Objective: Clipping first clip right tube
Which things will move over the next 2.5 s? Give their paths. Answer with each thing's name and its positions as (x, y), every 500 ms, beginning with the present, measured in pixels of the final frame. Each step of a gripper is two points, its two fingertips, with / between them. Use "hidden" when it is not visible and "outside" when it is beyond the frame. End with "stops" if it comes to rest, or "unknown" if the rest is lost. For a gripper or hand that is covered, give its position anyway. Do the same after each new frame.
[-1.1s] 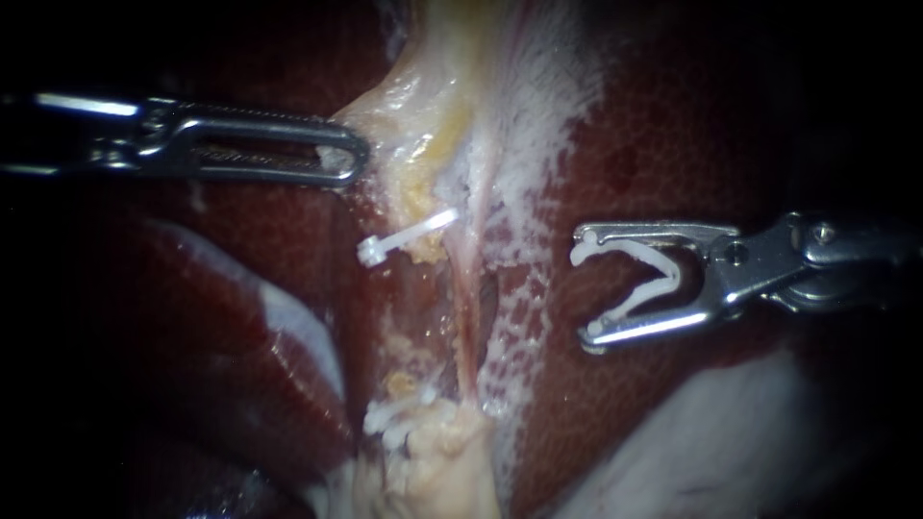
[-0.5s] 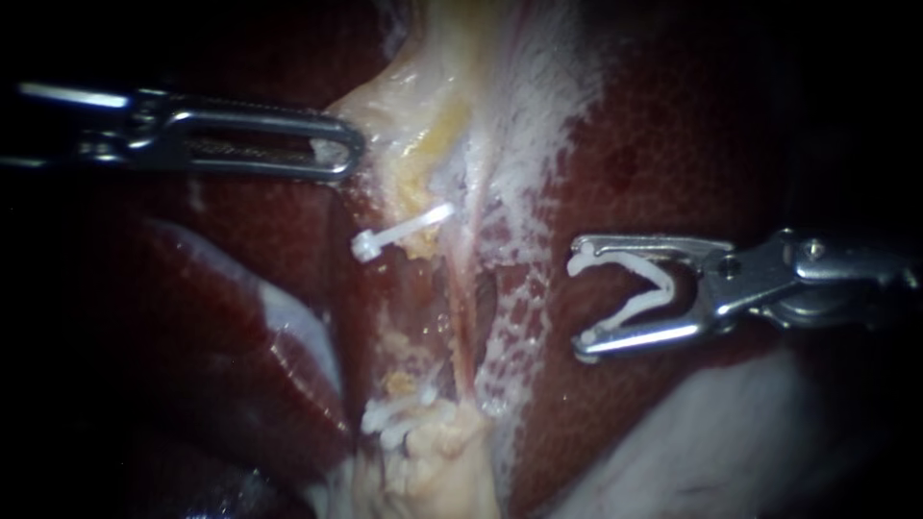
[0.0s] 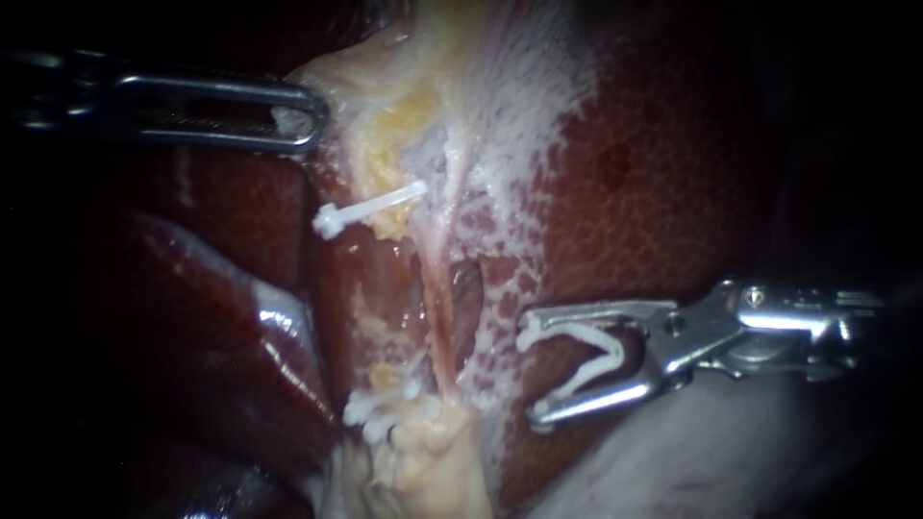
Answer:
white open surgical clip: (573, 362) (520, 370) (486, 369) (477, 385) (473, 407) (465, 425)
right gripper: (522, 317)/(534, 424) (472, 327)/(483, 426) (442, 330)/(451, 423) (425, 351)/(442, 442) (418, 375)/(438, 465) (412, 398)/(431, 484)

